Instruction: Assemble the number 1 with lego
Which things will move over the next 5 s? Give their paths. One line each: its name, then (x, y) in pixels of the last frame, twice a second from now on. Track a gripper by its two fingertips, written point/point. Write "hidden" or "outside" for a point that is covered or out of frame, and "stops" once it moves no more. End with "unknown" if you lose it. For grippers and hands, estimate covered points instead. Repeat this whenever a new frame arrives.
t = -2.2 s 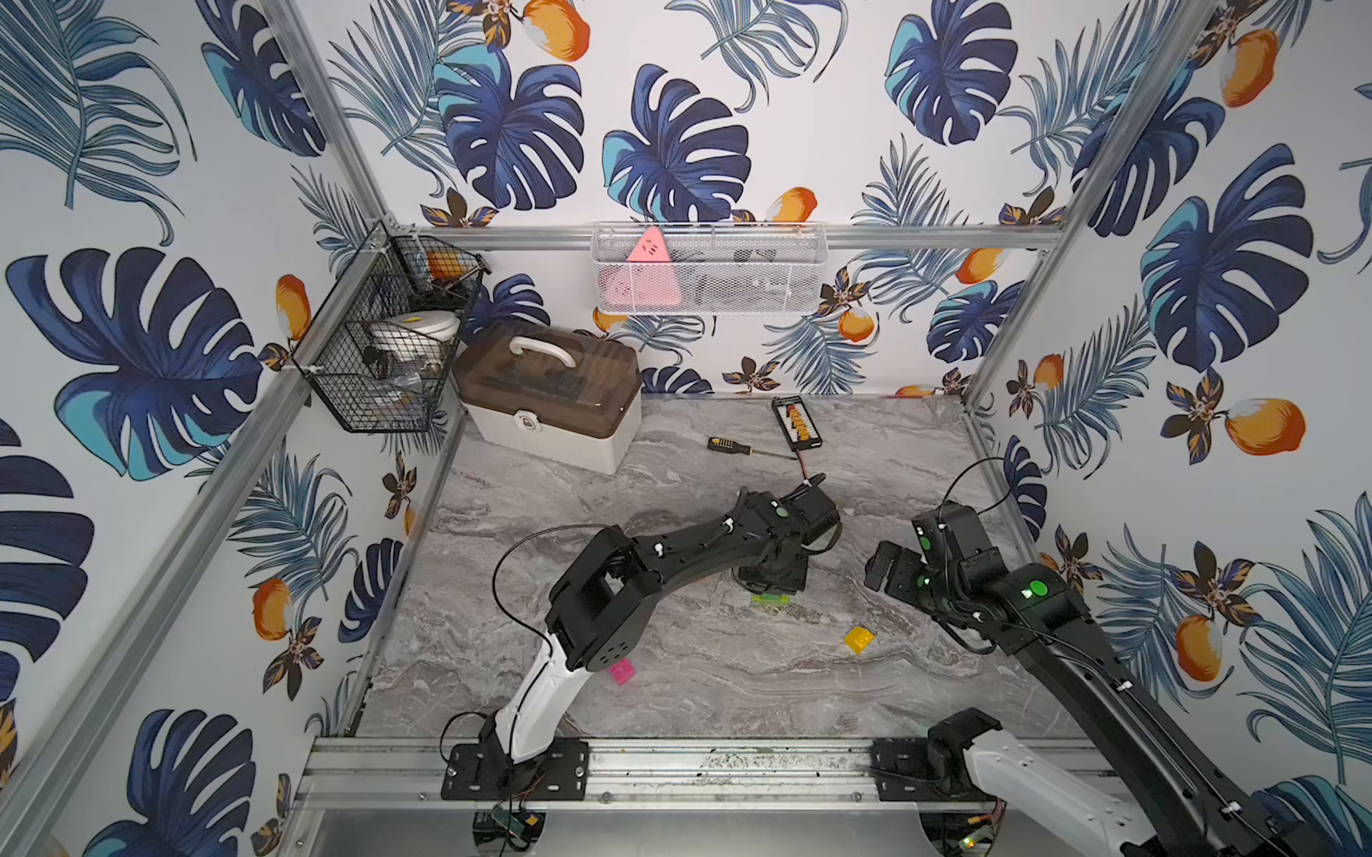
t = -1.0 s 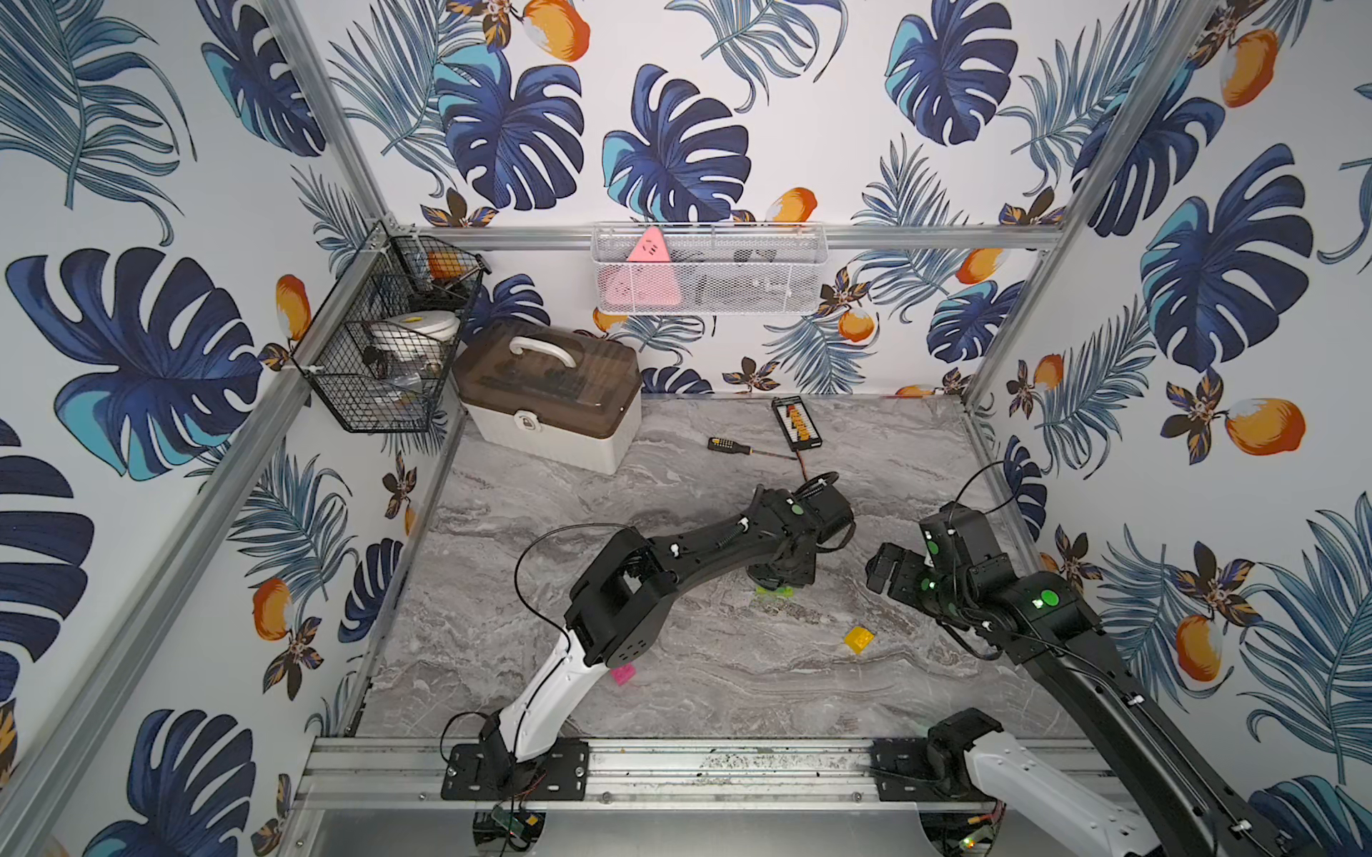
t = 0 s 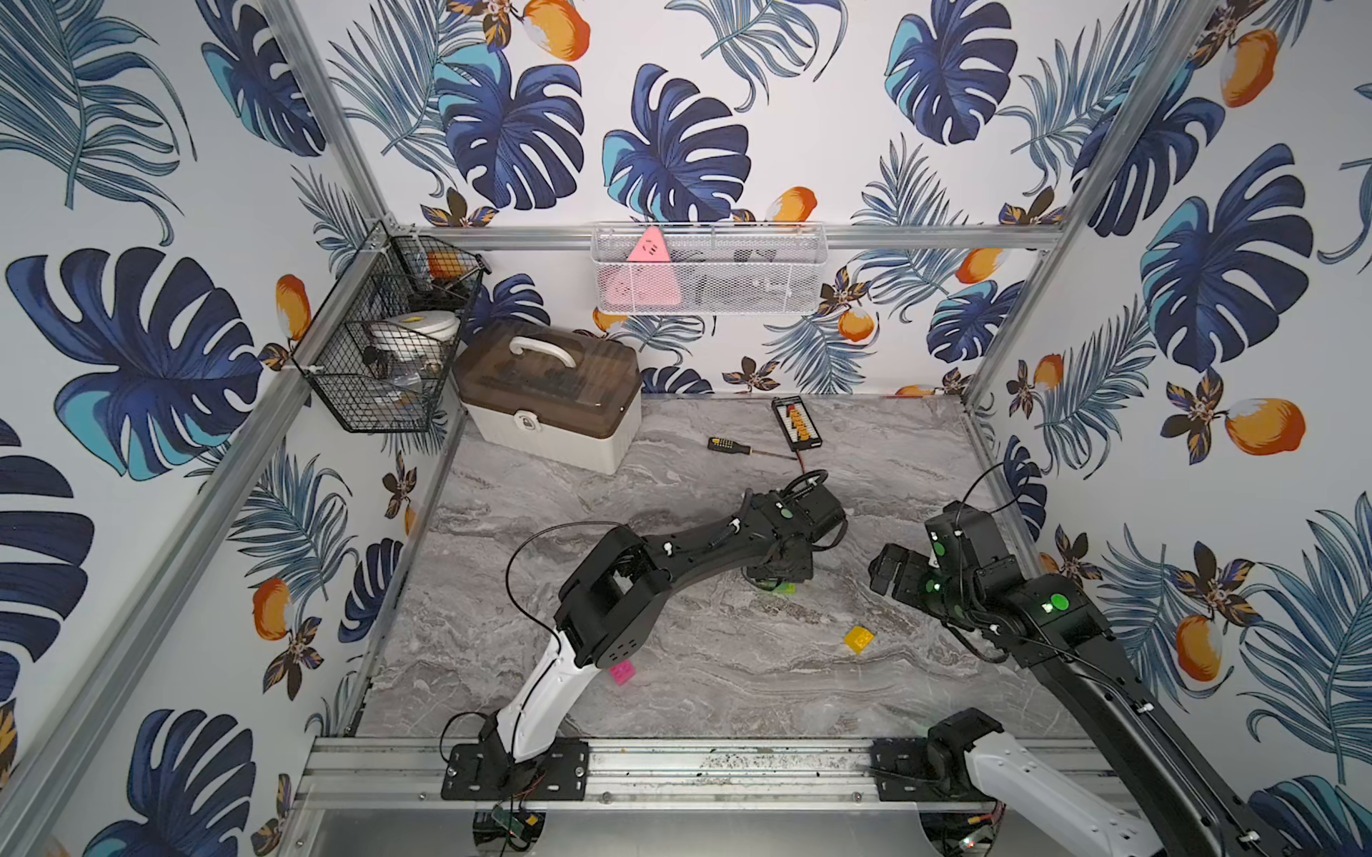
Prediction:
robot's left gripper: (768, 571)/(788, 571) (770, 572)/(790, 575) (761, 578)/(781, 579) (760, 578)/(783, 578) (739, 562)/(797, 562) (635, 562)/(697, 554) (558, 555)/(626, 563) (557, 565)/(622, 583) (559, 563)/(624, 580) (537, 560)/(603, 573) (450, 577)/(521, 568)
robot's right gripper: (872, 566)/(930, 591) (872, 563)/(931, 587) (873, 560)/(932, 584) (874, 557)/(933, 581) (872, 559)/(931, 581) (827, 580)/(865, 593) (774, 583)/(803, 590) (774, 582)/(796, 588) (772, 581)/(793, 586) (740, 569)/(775, 569) (631, 671)/(663, 645)

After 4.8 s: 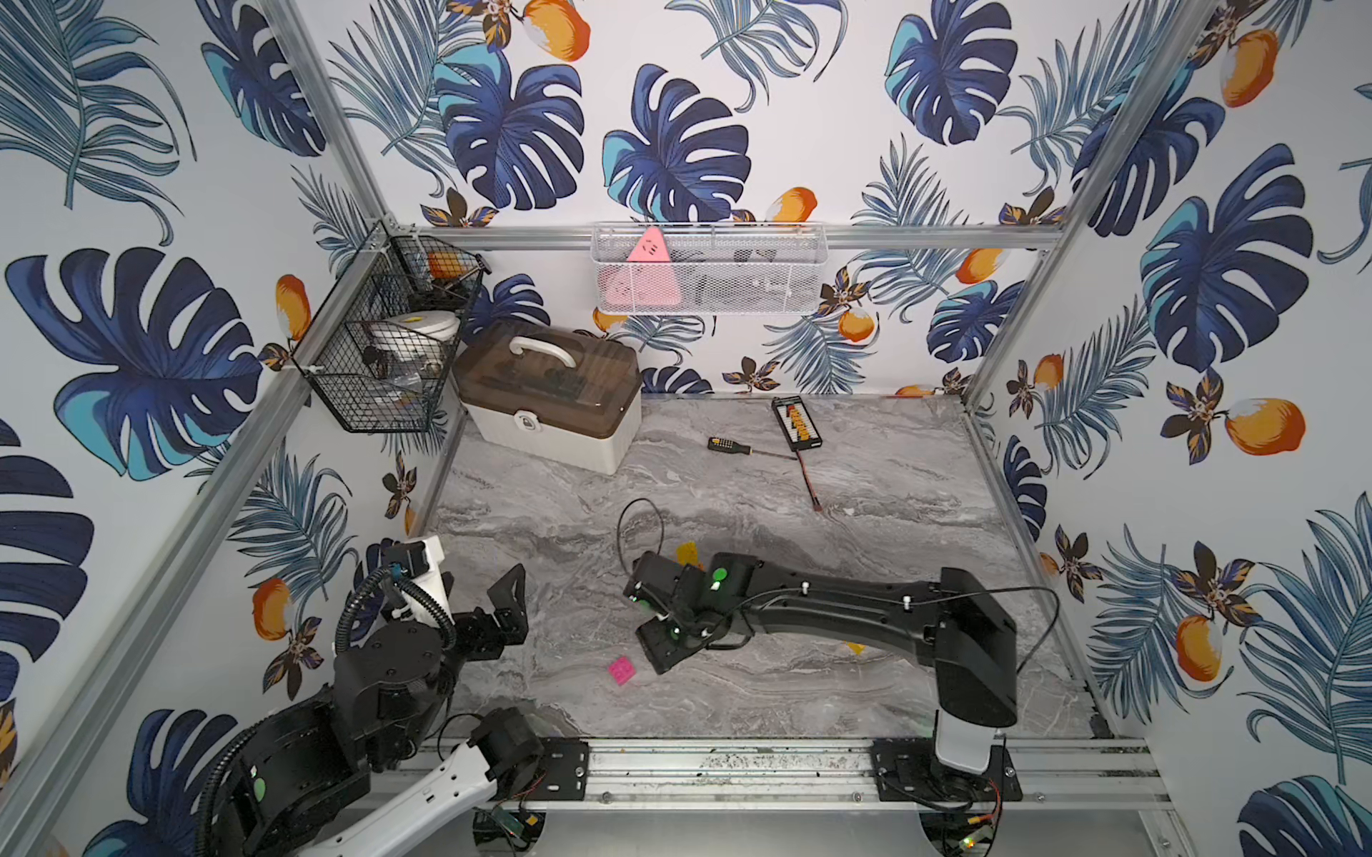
pink lego brick: (622, 671) hidden hidden hidden hidden hidden hidden (774, 572) stops
robot's left gripper: (454, 575)/(524, 569) (451, 578)/(522, 569) (460, 575)/(532, 568) (459, 575)/(531, 568) (459, 576)/(531, 568) (503, 569)/(572, 572) (526, 566)/(593, 576) (529, 566)/(596, 577) (540, 564)/(606, 577) stops
robot's right gripper: (649, 655)/(683, 633) (625, 682)/(658, 651) (612, 684)/(641, 657) (612, 678)/(637, 659) (626, 668)/(643, 656) (718, 609)/(738, 604) (773, 560)/(793, 560) (766, 569)/(784, 568) stops

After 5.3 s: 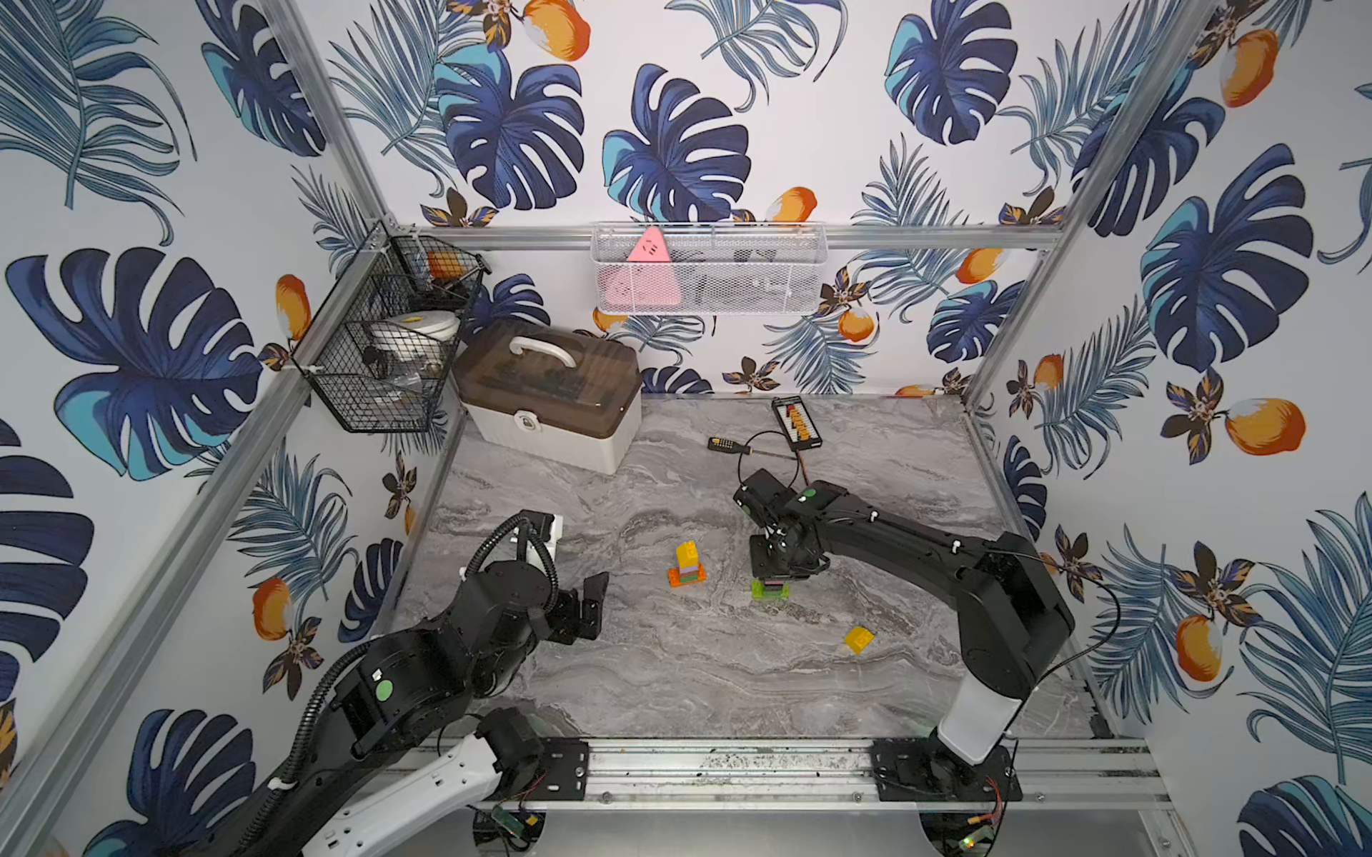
robot's right gripper: (765, 572)/(783, 572) (766, 569)/(784, 569) (766, 573)/(785, 573) (764, 573)/(783, 572) (762, 573)/(781, 572) (761, 573)/(780, 572) (755, 566)/(773, 565) (759, 566)/(777, 565) (742, 597)/(761, 594) (720, 649)/(740, 647) (713, 653)/(742, 649)

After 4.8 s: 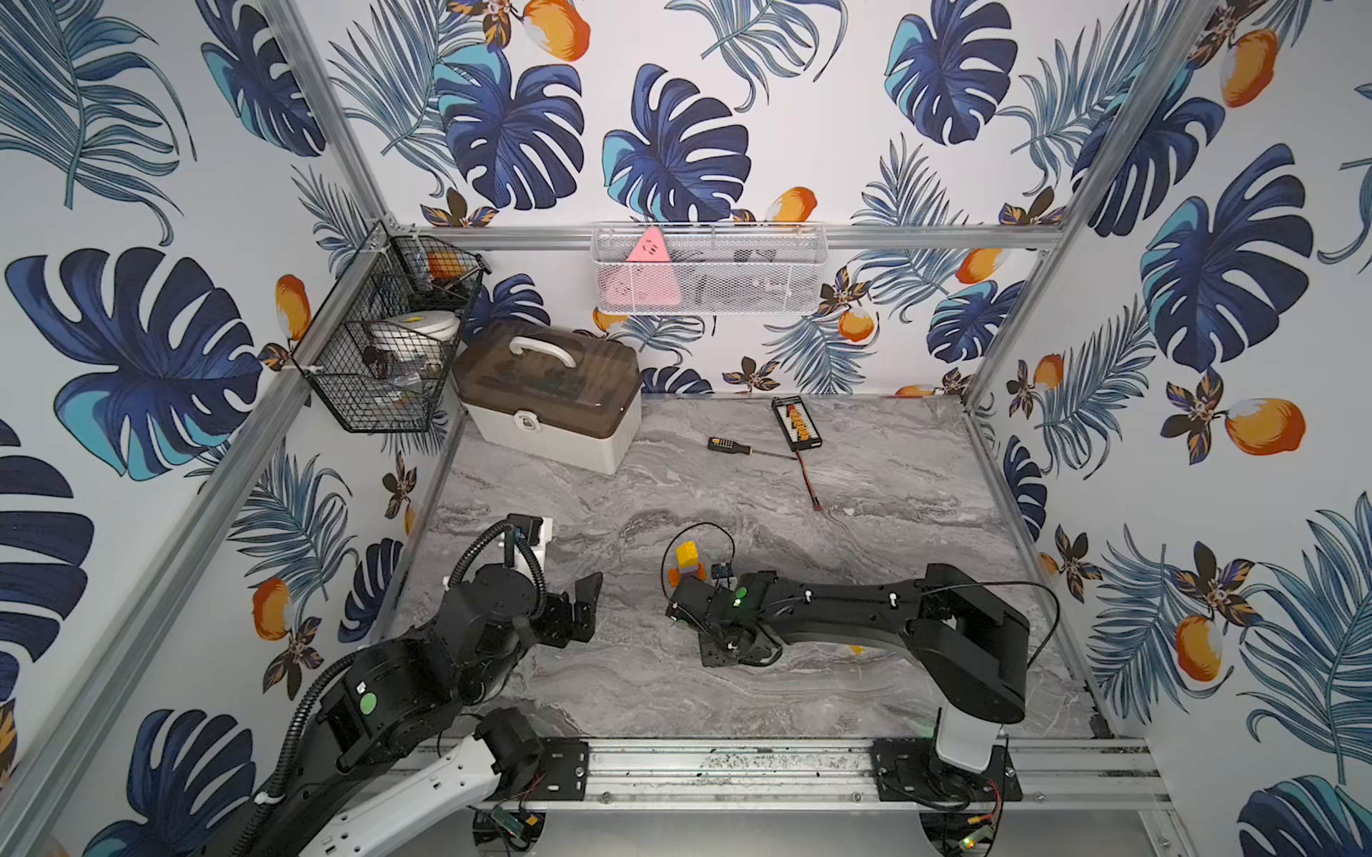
pink lego brick: hidden (729, 656) (729, 656) (729, 656) (729, 656) (729, 656) hidden hidden hidden (772, 572) (770, 576)
robot's right gripper: (718, 651)/(736, 649) (713, 650)/(740, 647) (712, 651)/(738, 650) (716, 655)/(741, 654) (718, 653)/(739, 652) (719, 654)/(739, 653) (727, 635)/(745, 633) (781, 565)/(798, 564) (771, 565)/(788, 564) (764, 569)/(780, 568) (764, 574)/(780, 573)

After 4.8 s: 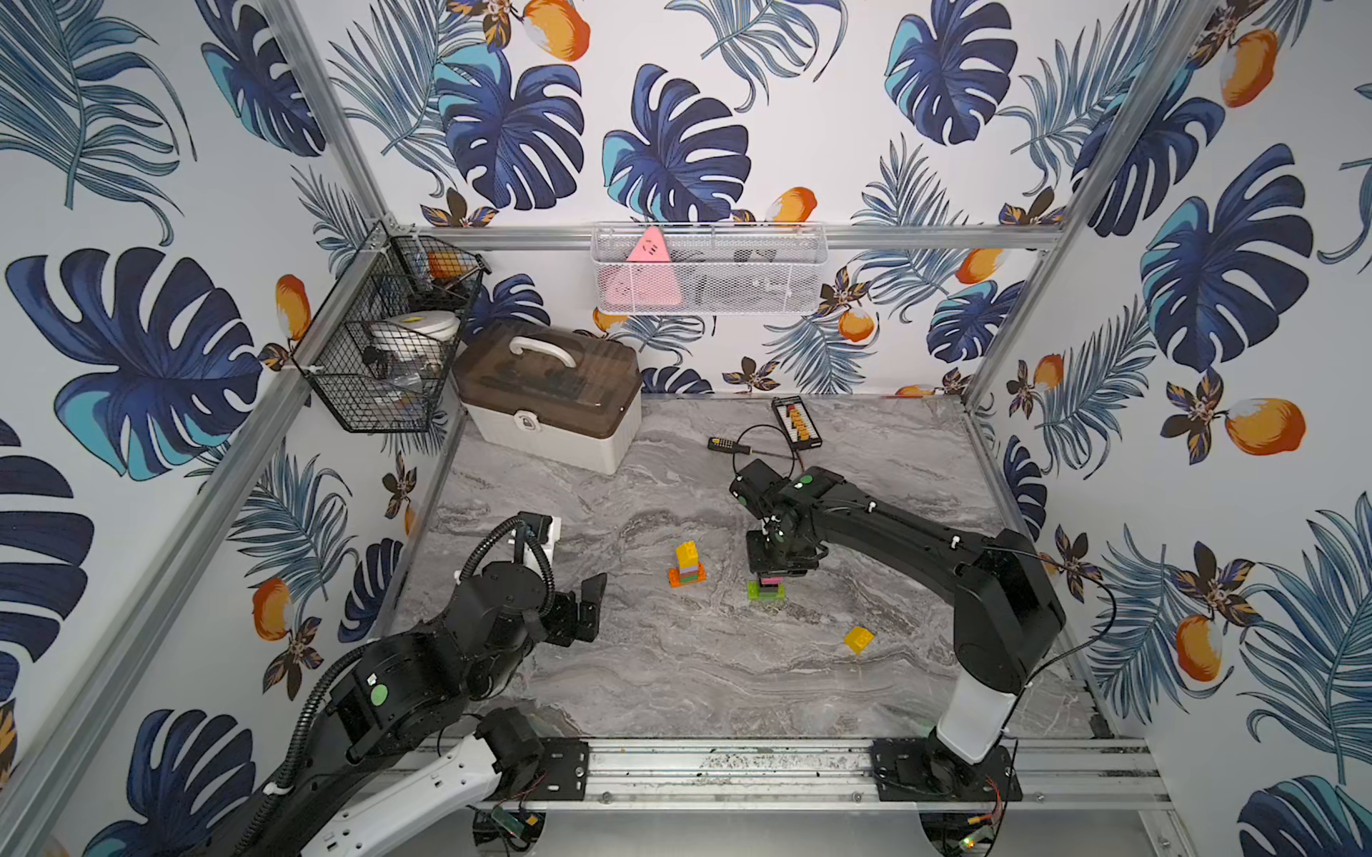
robot's left gripper: (540, 564)/(605, 578) (538, 564)/(604, 578) (537, 564)/(603, 578) (535, 563)/(602, 577) (534, 563)/(600, 577) (534, 564)/(600, 577) (547, 566)/(611, 583) (562, 569)/(624, 591) stops
robot's right gripper: (763, 572)/(780, 572) (764, 576)/(780, 575) (761, 574)/(778, 573) (760, 573)/(777, 572) (759, 569)/(776, 568) (751, 548)/(784, 548) (848, 579)/(895, 600) (849, 609)/(905, 644) (842, 636)/(889, 668) (842, 645)/(885, 674) (842, 637)/(879, 661)

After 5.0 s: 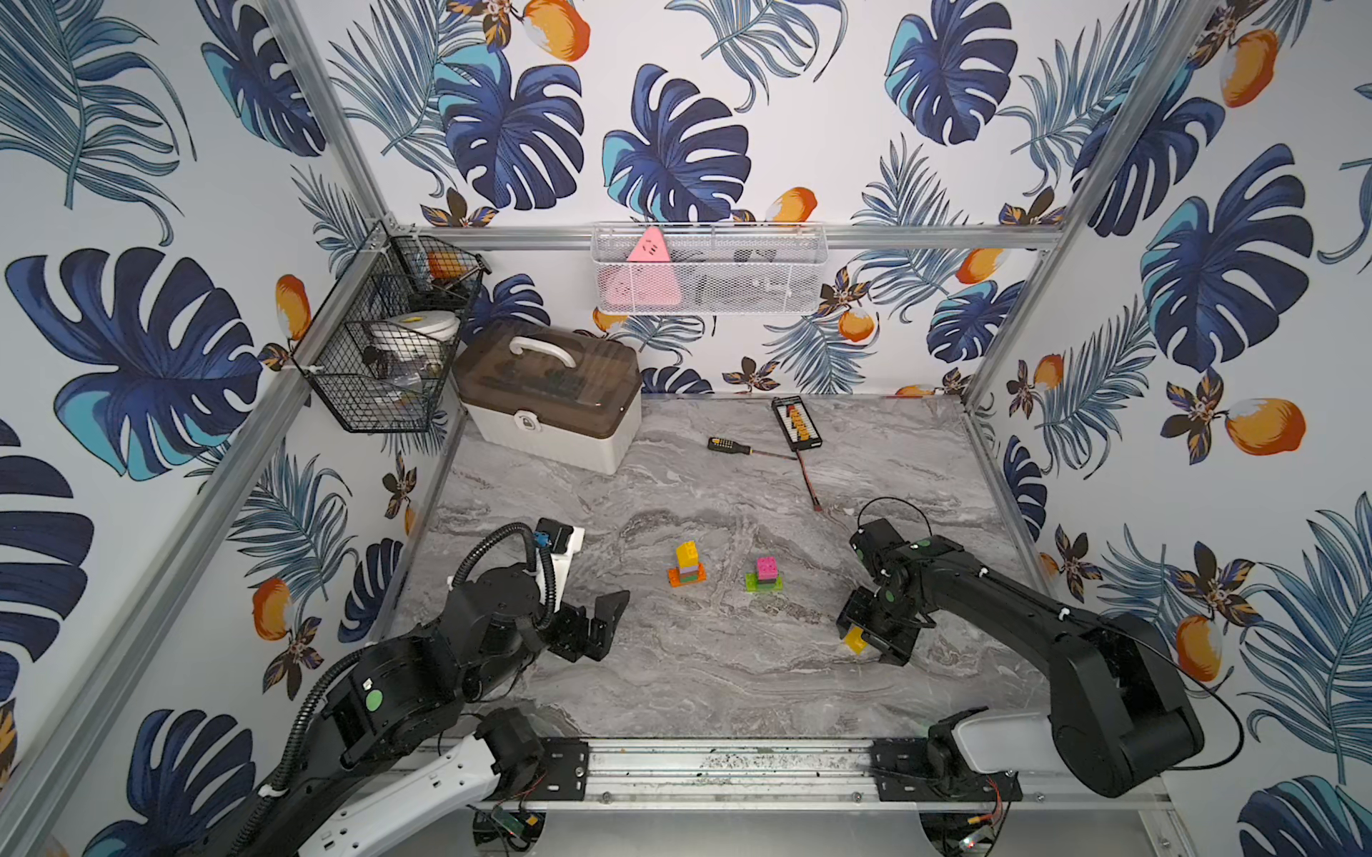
yellow lego brick: (857, 636) (857, 636) (856, 638) (854, 638) hidden hidden (776, 561) stops
robot's right gripper: (843, 637)/(879, 660) (844, 628)/(873, 647) (843, 634)/(868, 648) (846, 637)/(865, 647) (814, 602)/(832, 604) (777, 556)/(795, 553) (764, 559)/(782, 556) stops

